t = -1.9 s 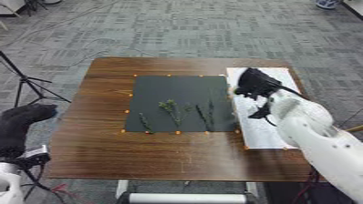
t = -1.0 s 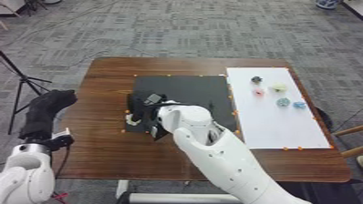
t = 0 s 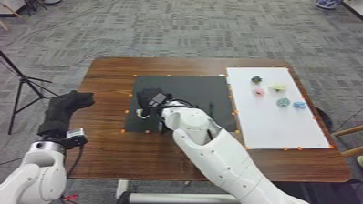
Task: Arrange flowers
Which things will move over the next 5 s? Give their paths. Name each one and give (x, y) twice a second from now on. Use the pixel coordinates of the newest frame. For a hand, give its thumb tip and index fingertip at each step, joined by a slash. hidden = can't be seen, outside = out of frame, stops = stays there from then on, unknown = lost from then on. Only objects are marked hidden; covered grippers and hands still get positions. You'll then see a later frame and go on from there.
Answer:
left hand: (93, 102)/(92, 93) (95, 103)/(95, 94) (97, 104)/(97, 95) (96, 106)/(96, 97) (93, 108)/(92, 100) (90, 111)/(89, 103) (89, 113)/(89, 106) (91, 116)/(91, 108) (92, 118)/(93, 111) (94, 116)/(94, 109) (95, 113)/(96, 107)
right hand: (145, 114)/(140, 107) (145, 113)/(144, 105) (146, 112)/(147, 103) (172, 106)/(176, 95) (217, 97)/(222, 84) (261, 88)/(268, 73) (277, 88)/(283, 75) (274, 95)/(278, 85) (271, 101)/(274, 95) (237, 101)/(238, 96) (196, 100)/(194, 94)

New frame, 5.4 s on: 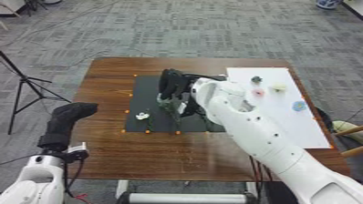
pale teal flower: (163, 99) (147, 102) (144, 102) (145, 100) (144, 99) (143, 100) (141, 102) (146, 92) (146, 86) (146, 81) (147, 84)
left hand: (96, 110)/(97, 104) (104, 111)/(105, 106) (107, 112)/(108, 107) (107, 113)/(108, 107) (107, 113)/(108, 108) (107, 113)/(109, 108) (108, 113)/(109, 108) (111, 112)/(112, 107) (111, 111)/(112, 105) stops
right hand: (163, 99)/(159, 93) (148, 102)/(145, 96) (145, 103)/(142, 97) (146, 104)/(141, 94) (145, 105)/(140, 93) (142, 107)/(139, 95) (139, 109)/(137, 96) (141, 103)/(140, 86) (141, 99)/(141, 80) (141, 95)/(141, 74) (140, 95)/(142, 77)

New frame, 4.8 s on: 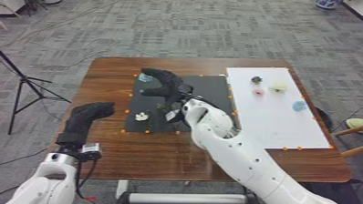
pale teal flower: (146, 78) (147, 90) hidden hidden hidden hidden hidden hidden hidden hidden hidden
right hand: (141, 93)/(142, 70) (139, 96)/(141, 84) (138, 95)/(140, 85) (139, 95)/(142, 88) (140, 95)/(143, 87) (141, 97)/(144, 87) (148, 99)/(150, 89) (151, 99)/(153, 90) (153, 100)/(154, 90) (155, 102)/(155, 91) (161, 96)/(160, 85)

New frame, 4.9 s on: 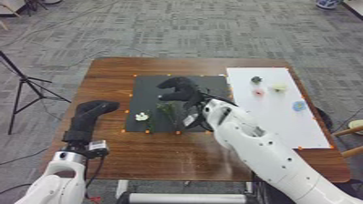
pale teal flower: hidden (86, 120) (86, 120) (97, 115) (108, 110) (112, 108) (112, 108) (117, 107) (126, 108) (136, 109) (135, 109)
left hand: (117, 108)/(119, 103) (91, 108)/(92, 103) (77, 134)/(78, 129) (95, 118)/(97, 113) (113, 103)/(115, 97) (111, 99)/(113, 93) (95, 104)/(96, 98) (104, 104)/(106, 97) (131, 98)/(132, 91) (143, 81)/(143, 74) (136, 83)/(134, 75)
right hand: (159, 97)/(158, 86) (171, 90)/(171, 82) (182, 92)/(182, 85) (177, 96)/(177, 89) (171, 101)/(171, 94) (169, 104)/(169, 97) (169, 106)/(169, 101) (167, 109)/(168, 104) (163, 111)/(165, 104) (162, 110)/(165, 102) (165, 111)/(167, 105)

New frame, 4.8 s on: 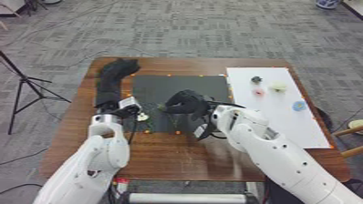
pale teal flower: (136, 109) (135, 109) (135, 108) hidden (137, 102) (137, 101) (138, 101) (139, 101) (140, 100) (144, 99) (146, 99)
left hand: (138, 68)/(137, 60) (132, 105)/(131, 98) (142, 112)/(141, 105) (144, 105)/(143, 98) (142, 99)/(140, 92) (130, 97)/(129, 90) (130, 94)/(130, 87) (136, 91)/(137, 84) (143, 89)/(144, 82) (148, 84)/(150, 76) (151, 74)/(154, 67)
right hand: (163, 111)/(166, 104) (168, 112)/(170, 107) (166, 113)/(170, 107) (166, 113)/(170, 107) (167, 114)/(170, 108) (169, 115)/(171, 109) (170, 116)/(170, 110) (171, 118)/(170, 112) (172, 119)/(169, 114) (174, 123)/(166, 115) (176, 118)/(170, 111)

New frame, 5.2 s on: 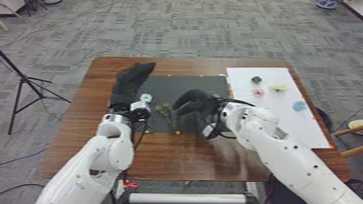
blue flower: (299, 106) (299, 106) (299, 106) (297, 109) (294, 111) (267, 90) (204, 96) (164, 104) (162, 106) stops
left hand: (152, 70)/(154, 63) (128, 86)/(131, 80) (104, 101)/(108, 96) (105, 108)/(108, 102) (106, 114)/(109, 108) (87, 114)/(89, 109) (89, 111)/(91, 105) (96, 110)/(98, 103) (103, 112)/(104, 106) (104, 113)/(105, 106) (105, 113)/(107, 107)
right hand: (176, 113)/(174, 108) (233, 104)/(234, 97) (289, 95)/(295, 86) (289, 102)/(294, 95) (289, 108)/(294, 104) (262, 87)/(266, 84) (201, 92)/(203, 88) (161, 101)/(161, 94) (160, 101)/(159, 94) (166, 95)/(164, 84) (171, 90)/(168, 74)

